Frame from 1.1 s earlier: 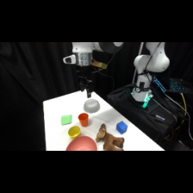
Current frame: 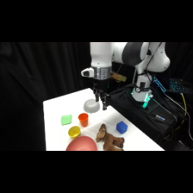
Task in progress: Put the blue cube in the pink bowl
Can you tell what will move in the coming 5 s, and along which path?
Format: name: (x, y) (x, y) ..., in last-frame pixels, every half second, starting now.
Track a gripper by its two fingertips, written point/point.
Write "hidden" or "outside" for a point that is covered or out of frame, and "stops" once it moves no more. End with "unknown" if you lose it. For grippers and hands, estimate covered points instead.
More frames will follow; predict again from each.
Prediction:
blue cube: (122, 128) (122, 128) (122, 128) (122, 128) (122, 128) (122, 128) (122, 128) (122, 128) (123, 127) (122, 121) (120, 117)
gripper: (97, 101)/(104, 109) (106, 104)/(114, 113) (110, 109)/(120, 117) (115, 114)/(125, 122) (115, 117)/(125, 126) (117, 123)/(126, 132) (119, 125)/(127, 134) (120, 127)/(125, 133) (121, 126)/(125, 132) (121, 121)/(124, 126) (120, 115)/(125, 120)

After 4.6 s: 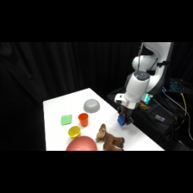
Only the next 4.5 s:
blue cube: (122, 120) (119, 116) (116, 112) (109, 112) (98, 116) (87, 123) (80, 133) (77, 142) (78, 148) (78, 150)
gripper: (121, 120)/(124, 125) (120, 114)/(124, 119) (115, 111)/(120, 116) (106, 111)/(112, 116) (96, 115)/(102, 121) (85, 121)/(90, 128) (76, 129)/(80, 137) (76, 139)/(80, 146) (77, 146)/(82, 153) (76, 144)/(84, 158)

